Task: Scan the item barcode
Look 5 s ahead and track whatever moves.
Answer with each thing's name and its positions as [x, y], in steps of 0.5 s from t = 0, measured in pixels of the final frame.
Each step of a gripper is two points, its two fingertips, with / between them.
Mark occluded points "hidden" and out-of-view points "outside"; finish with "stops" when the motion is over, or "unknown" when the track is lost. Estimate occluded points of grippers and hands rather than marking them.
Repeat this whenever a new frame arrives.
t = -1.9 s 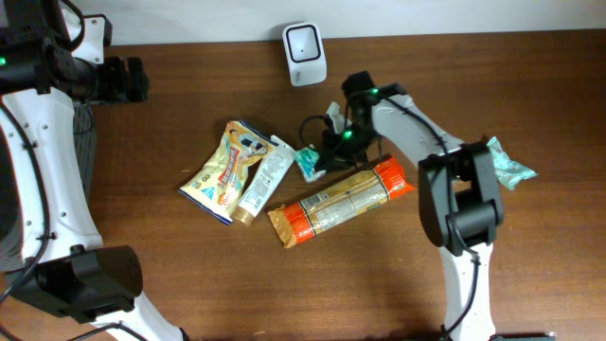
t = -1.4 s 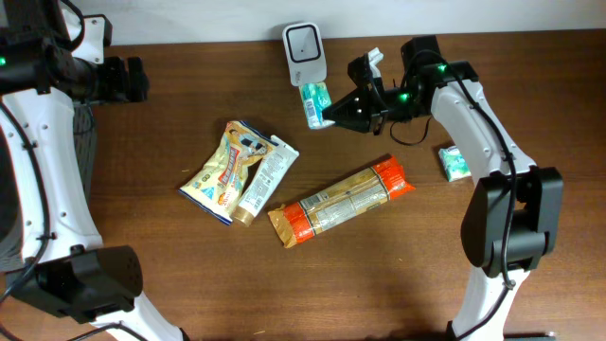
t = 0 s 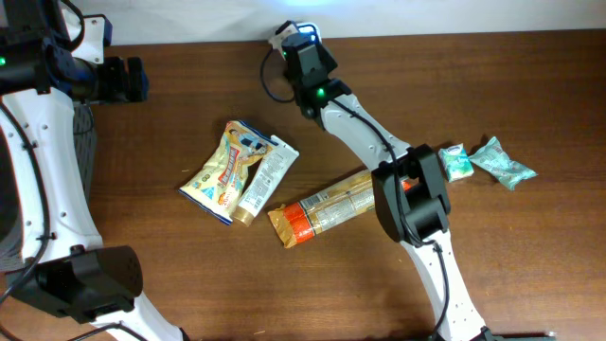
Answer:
teal tissue pack: hidden [398, 88] [479, 164] [479, 173] stops
white tube with gold cap: [265, 181] [265, 181] [265, 181] [265, 181] [265, 181] [265, 181] [267, 185] [277, 188] [288, 192] [293, 199] [290, 177]
orange spaghetti pack: [342, 202] [342, 202] [342, 202] [342, 202] [342, 202] [342, 202] [343, 201] [343, 203] [346, 210] [347, 214] [351, 217]
right gripper: [303, 40]/[309, 44] [405, 93]/[408, 103] [481, 150]/[495, 163] [448, 144]/[473, 160] [374, 148]/[389, 162] [299, 152]/[305, 164] [255, 167]/[269, 179] [264, 163]/[283, 175] [289, 160]/[303, 172] [304, 181]/[313, 188] [300, 176]/[306, 181]

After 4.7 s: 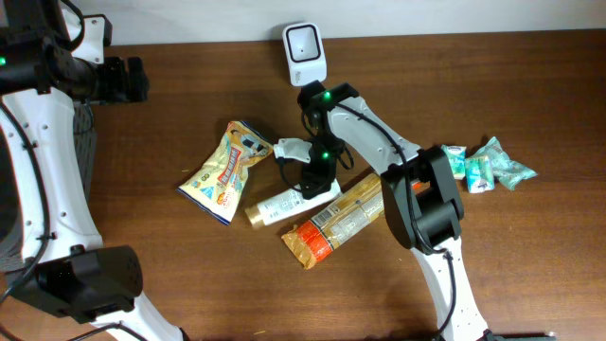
white tube with gold cap: [294, 202] [287, 161] [320, 158] [329, 157] [329, 157] [329, 157] [329, 157] [329, 157] [329, 157] [339, 145] [348, 114]
right gripper: [305, 192]/[312, 197] [296, 166]/[302, 170] [325, 168]/[331, 173] [330, 170]/[337, 174] [328, 170]/[335, 175] [328, 170]/[335, 175] [328, 170]/[335, 175] [328, 170]/[335, 175] [328, 170]/[335, 175] [334, 159]/[342, 164] [340, 134]/[347, 140]

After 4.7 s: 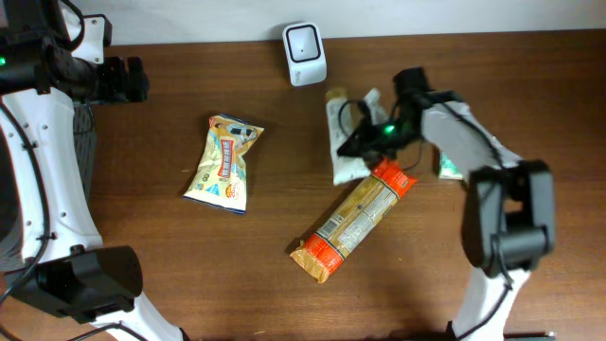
white tube with gold cap: [345, 136] [349, 99] [324, 40] [387, 68] [451, 97] [480, 137] [468, 173] [467, 176] stops
right gripper: [339, 152]/[347, 156] [341, 123]/[347, 130] [330, 47]/[326, 53] [386, 78]/[388, 84] [442, 109]/[450, 114] [468, 148]/[480, 153] [442, 177]/[455, 183] [407, 175]/[418, 182] [372, 174]/[380, 181] [348, 182]/[356, 187] [343, 201]/[352, 204]

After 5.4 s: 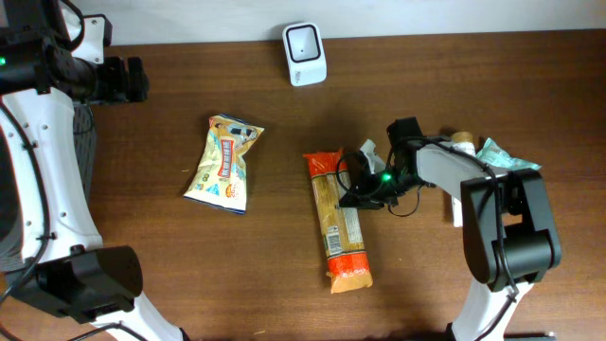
orange spaghetti pack: [338, 221] [370, 222] [378, 221] [388, 219] [379, 226] [373, 233] [381, 227] [373, 227] [366, 226] [357, 222] [348, 221]
right gripper: [340, 202]/[351, 206] [353, 203]/[373, 202] [339, 200]/[372, 195] [366, 182]/[397, 183] [362, 195]/[375, 199] [357, 203]/[373, 203] [350, 205]/[374, 204] [317, 215]/[346, 217] [296, 220]/[326, 224] [317, 205]/[340, 207] [331, 196]/[347, 196]

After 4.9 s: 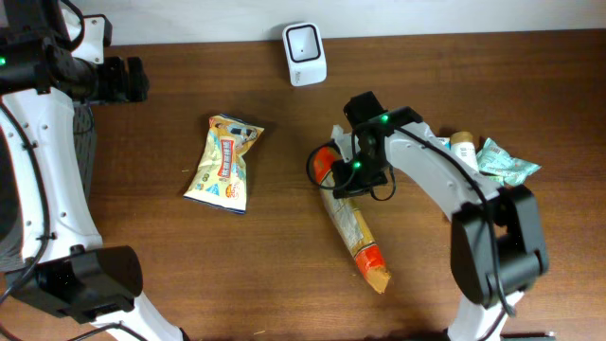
orange spaghetti pack: [350, 218] [339, 231] [337, 231] [334, 188] [315, 70] [295, 41] [313, 57] [403, 158] [415, 182] stops
right gripper: [334, 193]/[350, 193] [316, 209]/[333, 209] [320, 206]/[331, 204] [325, 161]/[335, 163] [310, 59]/[307, 70] [281, 40]/[287, 45] [304, 49]/[297, 60] [392, 133]/[407, 135] [414, 142]/[425, 152] [343, 135]/[349, 147] [259, 162]/[264, 175]

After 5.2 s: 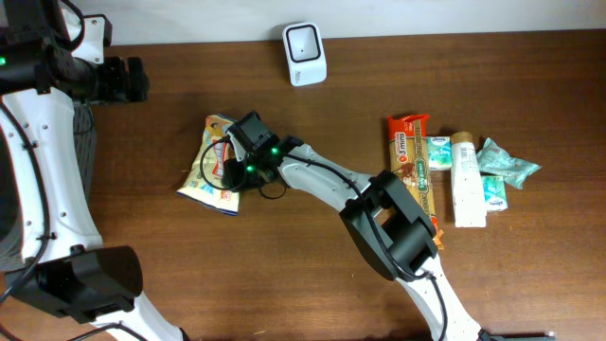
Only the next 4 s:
yellow snack bag: [220, 165] [265, 196] [291, 192] [302, 193] [309, 197] [307, 196] [295, 194] [297, 196] [272, 210]
right gripper: [225, 172]/[230, 187] [269, 191]/[288, 201] [276, 160]/[299, 167] [271, 161]/[294, 166] [271, 172]/[290, 178] [293, 181]/[301, 196] [315, 186]/[322, 200] [312, 177]/[322, 180] [306, 189]/[314, 192]

